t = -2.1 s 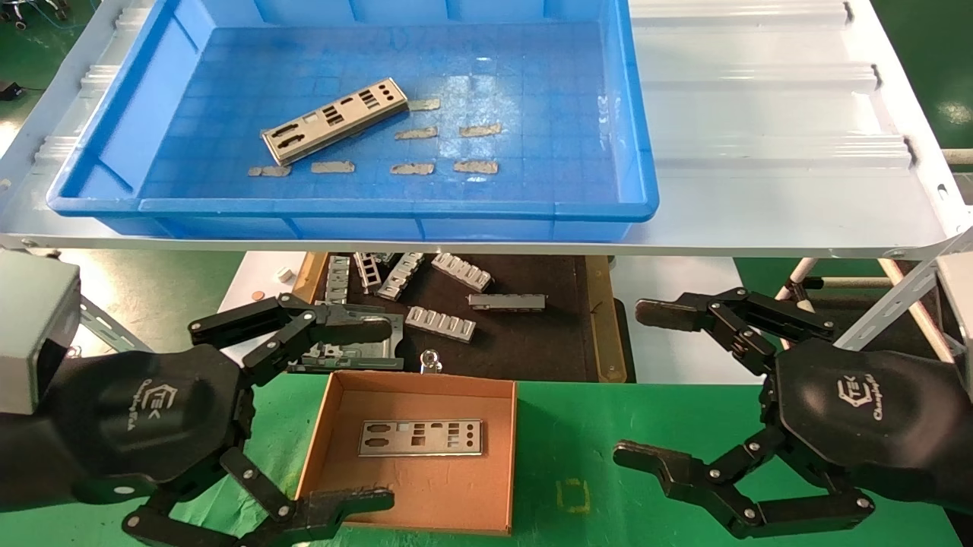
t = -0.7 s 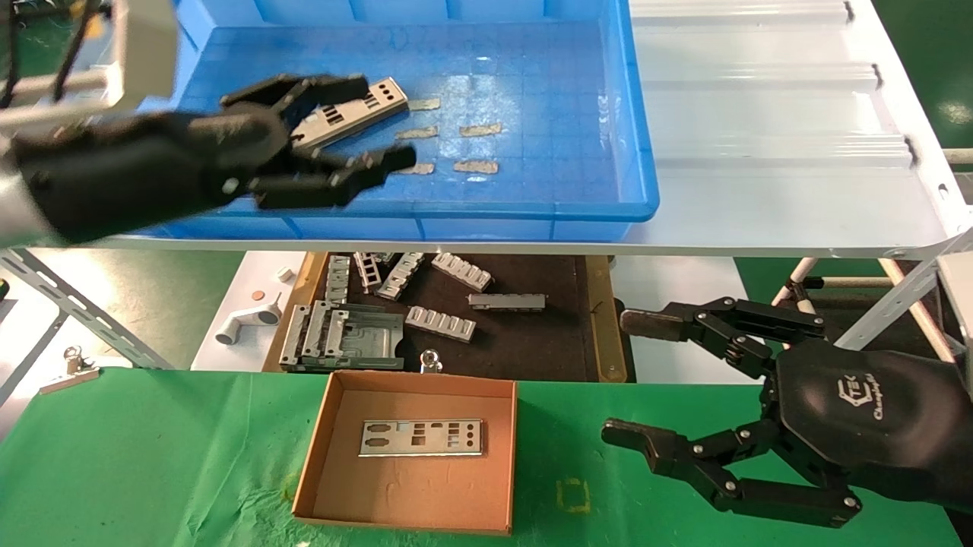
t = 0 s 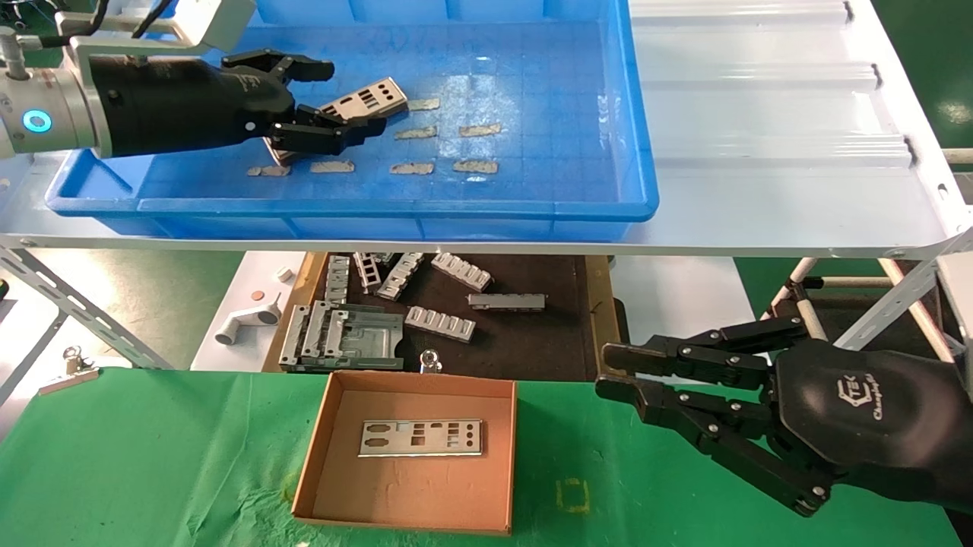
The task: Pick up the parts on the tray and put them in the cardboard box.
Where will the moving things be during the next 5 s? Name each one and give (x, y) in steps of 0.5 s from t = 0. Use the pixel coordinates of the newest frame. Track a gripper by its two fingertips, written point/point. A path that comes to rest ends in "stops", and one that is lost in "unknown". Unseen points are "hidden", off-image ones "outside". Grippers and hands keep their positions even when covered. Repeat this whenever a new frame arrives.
silver metal I/O shield plate: (335, 120) (335, 120) (335, 120) (335, 117) (337, 126) (349, 185) (360, 245) (387, 330) (414, 416) (419, 430) (420, 428)
left gripper: (333, 70)/(385, 126) (336, 75)/(385, 127) (344, 84)/(385, 129) (348, 82)/(380, 116) (356, 92)/(379, 120) (380, 151)/(389, 198) (404, 210)/(398, 275) (424, 302)/(419, 355) (444, 393)/(440, 435) (448, 405)/(451, 447) (443, 397)/(448, 453)

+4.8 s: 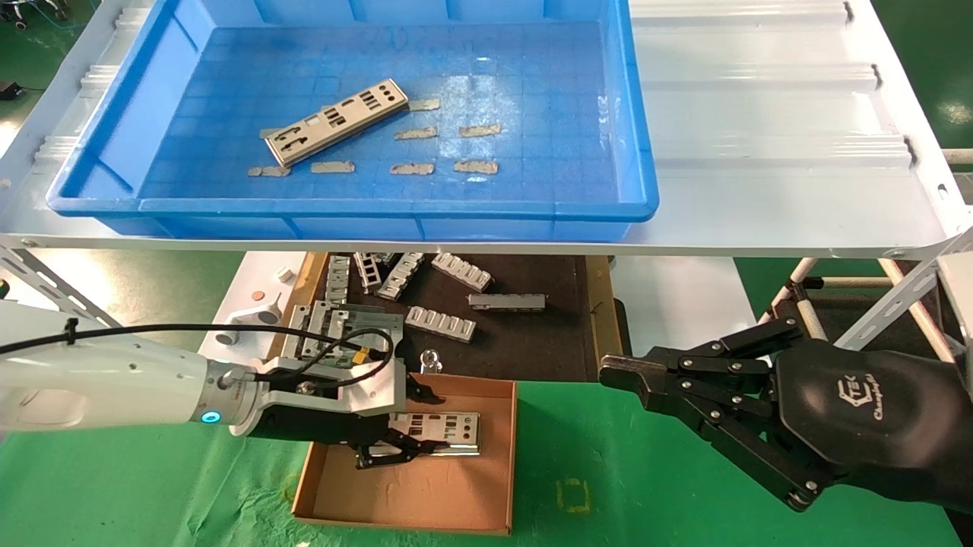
left gripper: (444, 400)/(448, 445) (442, 392)/(448, 465) (435, 368)/(444, 461) (427, 343)/(440, 456) (418, 325)/(431, 459) (400, 329)/(405, 488) (389, 330)/(391, 502) stops
right gripper: (601, 366)/(599, 375) (602, 363)/(599, 377) (613, 345)/(603, 402) (624, 327)/(608, 428) (633, 313)/(611, 449) stops

